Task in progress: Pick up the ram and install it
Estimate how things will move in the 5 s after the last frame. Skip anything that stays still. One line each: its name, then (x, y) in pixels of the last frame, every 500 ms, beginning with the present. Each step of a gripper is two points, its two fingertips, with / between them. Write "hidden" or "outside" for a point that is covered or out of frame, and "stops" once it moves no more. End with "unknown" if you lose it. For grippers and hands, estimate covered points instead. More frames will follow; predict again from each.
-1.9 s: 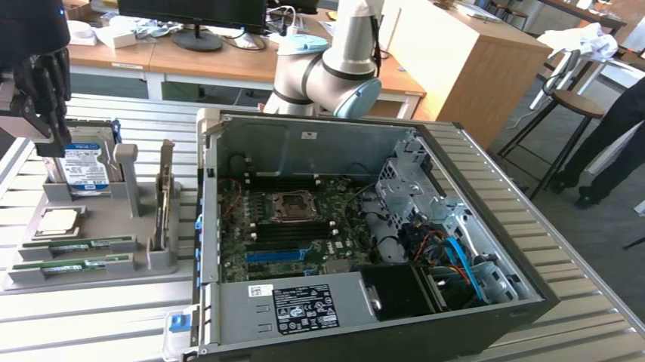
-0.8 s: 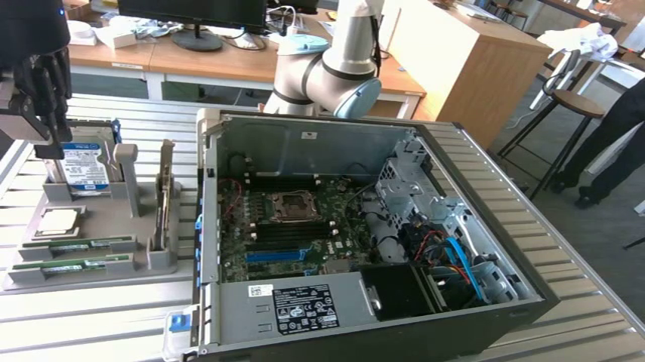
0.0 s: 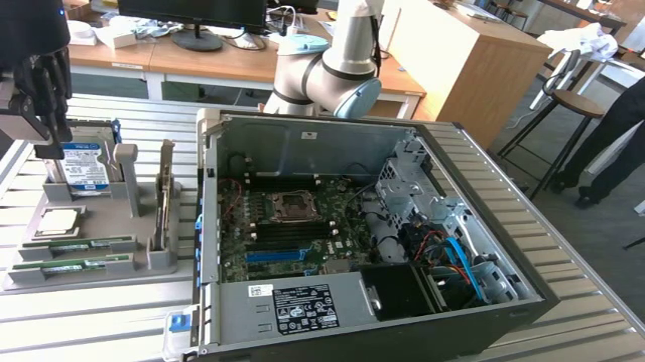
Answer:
gripper: (60, 141)/(52, 156) (61, 143)/(53, 159) (61, 145)/(54, 161) (62, 148)/(54, 163) (63, 150)/(55, 165) (64, 153)/(56, 168) (65, 155)/(57, 171) (66, 158)/(58, 173) (66, 160)/(59, 176) (67, 162)/(60, 178) (68, 165)/(61, 181)

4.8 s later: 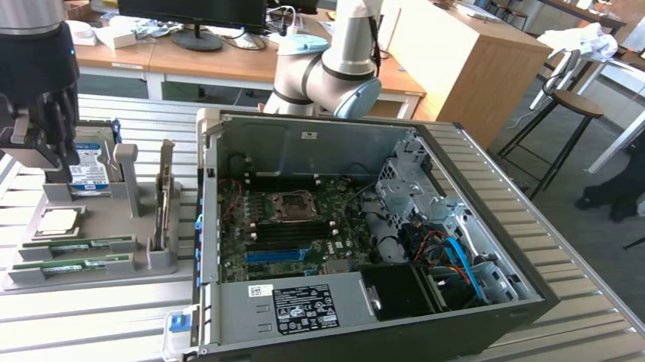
gripper: (68, 164)/(61, 180) (69, 167)/(62, 182) (70, 170)/(63, 185) (71, 173)/(64, 188) (72, 175)/(65, 191) (73, 178)/(66, 194) (74, 181)/(68, 197) (75, 184)/(69, 200) (76, 187)/(70, 203) (77, 190)/(71, 205) (78, 192)/(72, 208)

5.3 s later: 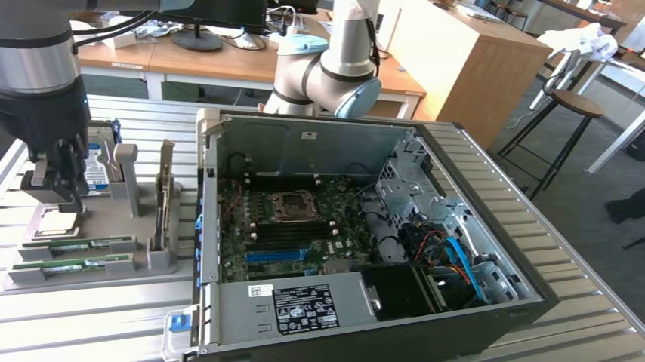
gripper: (78, 194)/(73, 210) (79, 197)/(74, 212) (80, 199)/(75, 215) (81, 202)/(76, 217) (82, 204)/(77, 220) (83, 207)/(78, 222) (83, 207)/(78, 223) (82, 209)/(77, 225) (81, 213)/(75, 230) (79, 217)/(73, 234) (78, 221)/(72, 238)

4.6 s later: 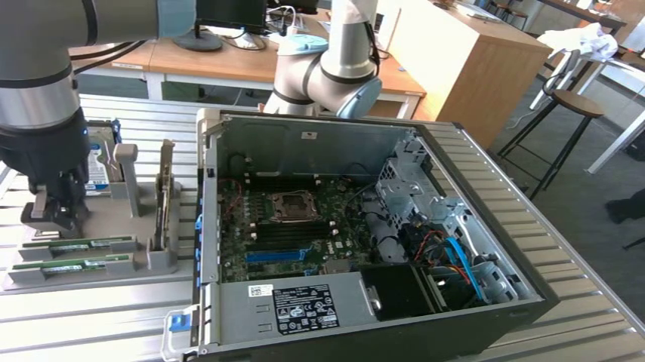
gripper: (79, 218)/(73, 235) (77, 221)/(71, 238) (77, 222)/(71, 239) (78, 223)/(72, 240) (79, 226)/(73, 243) (81, 230)/(75, 247) (82, 233)/(76, 250) (83, 235)/(77, 252) stops

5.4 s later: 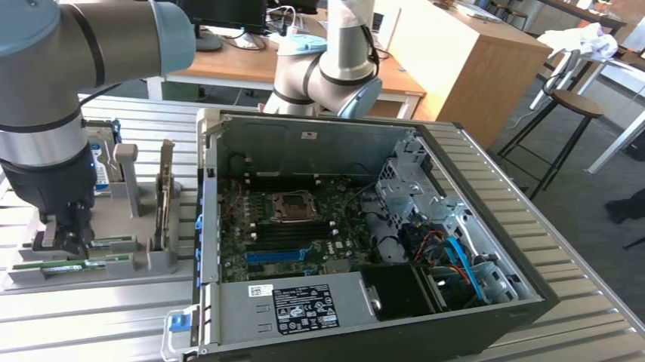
gripper: (84, 240)/(79, 257) (85, 242)/(80, 259) (86, 245)/(81, 262) (87, 246)/(81, 262) (87, 246)/(82, 262) (90, 246)/(86, 263) (91, 246)/(87, 262) (92, 247)/(87, 264) stops

